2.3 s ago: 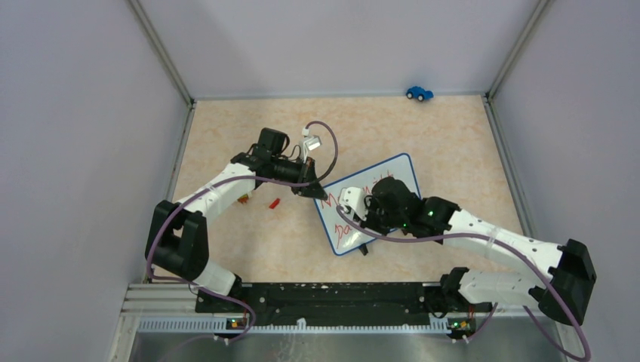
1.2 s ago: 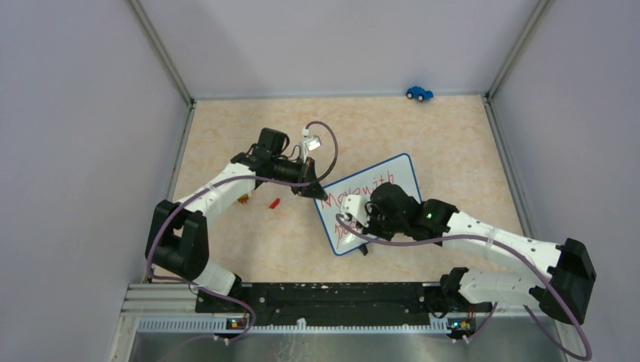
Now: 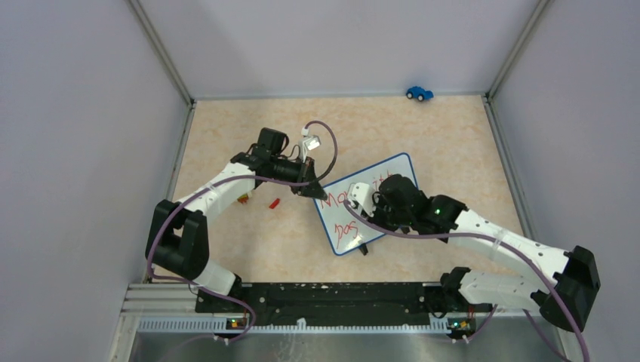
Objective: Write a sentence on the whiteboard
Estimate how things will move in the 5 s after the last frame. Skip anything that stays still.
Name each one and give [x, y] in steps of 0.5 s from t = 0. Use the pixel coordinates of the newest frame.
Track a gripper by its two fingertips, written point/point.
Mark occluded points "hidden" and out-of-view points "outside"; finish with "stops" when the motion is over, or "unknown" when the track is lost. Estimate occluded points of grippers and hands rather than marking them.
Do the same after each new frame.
robot's right gripper: [373, 218]/[373, 217] [371, 220]/[371, 218] [372, 221]/[372, 220] [374, 226]/[374, 224] [369, 234]/[369, 233] [376, 221]/[377, 220] [376, 218]/[377, 217] [382, 215]/[383, 213] [378, 224]/[379, 223] [381, 221]/[382, 220] [378, 213]/[378, 212]

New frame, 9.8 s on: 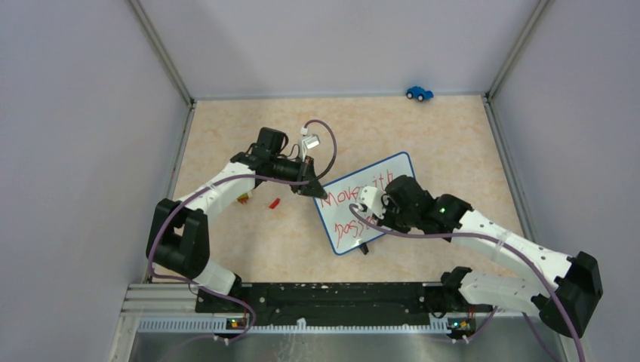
robot's right gripper: [389, 220]/[389, 218] [387, 213]/[388, 212] [390, 209]/[391, 208] [390, 218]/[391, 217] [392, 218]/[392, 217] [405, 208]/[405, 207] [414, 201]/[415, 200] [408, 200]/[409, 199] [405, 206]/[406, 205] stops

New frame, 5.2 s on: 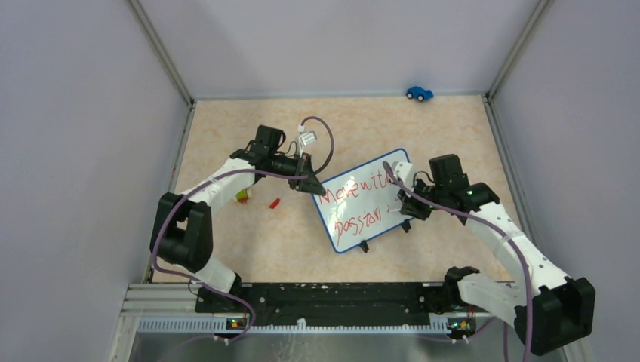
red marker pen: [400, 211] [400, 210] [401, 208] [402, 210] [403, 210] [404, 206] [405, 207] [408, 210] [405, 208] [405, 204] [406, 199]
robot's right gripper: [402, 209]/[402, 208] [402, 209]/[402, 208] [404, 206]/[404, 205] [405, 210]/[406, 209] [406, 206]/[407, 205] [406, 204]/[407, 203] [407, 206]/[408, 205] [411, 207]/[412, 206] [406, 205]/[407, 204] [407, 202]/[408, 201] [410, 198]/[411, 197]

